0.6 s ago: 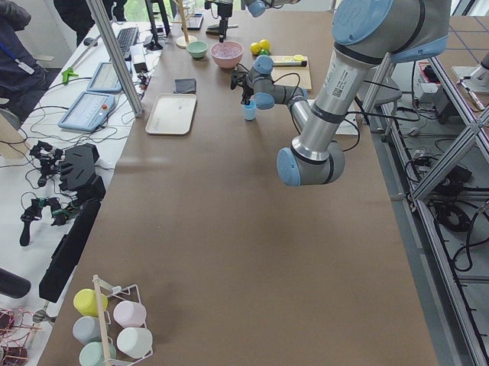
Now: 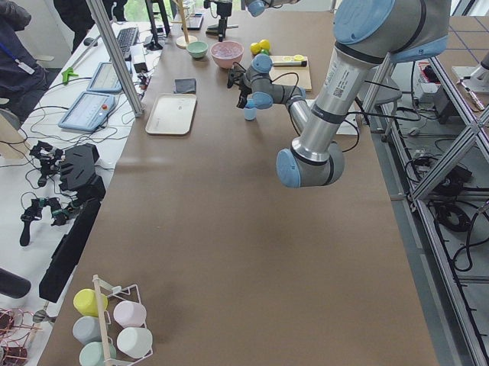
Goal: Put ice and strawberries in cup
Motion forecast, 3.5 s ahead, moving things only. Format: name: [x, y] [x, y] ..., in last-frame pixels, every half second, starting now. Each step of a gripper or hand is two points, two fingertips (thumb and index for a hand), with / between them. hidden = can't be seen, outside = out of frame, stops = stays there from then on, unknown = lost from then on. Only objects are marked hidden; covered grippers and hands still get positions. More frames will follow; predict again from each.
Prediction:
human hand on the right: outside outside [47, 48]/[53, 51] [50, 63]/[56, 63] [53, 77]/[59, 75] stops
robot's left gripper: [237, 107]/[240, 92] [192, 120]/[199, 106] [160, 145]/[169, 131] [145, 219]/[159, 198] [163, 262]/[178, 234] [177, 270]/[189, 242] [181, 266]/[192, 239] [181, 265]/[192, 238]
robot's right gripper: [221, 44]/[223, 40] [219, 41]/[221, 37] [215, 24]/[215, 19] [224, 7]/[224, 2] [234, 6]/[234, 0] [237, 7]/[237, 2] [237, 4]/outside [240, 3]/outside

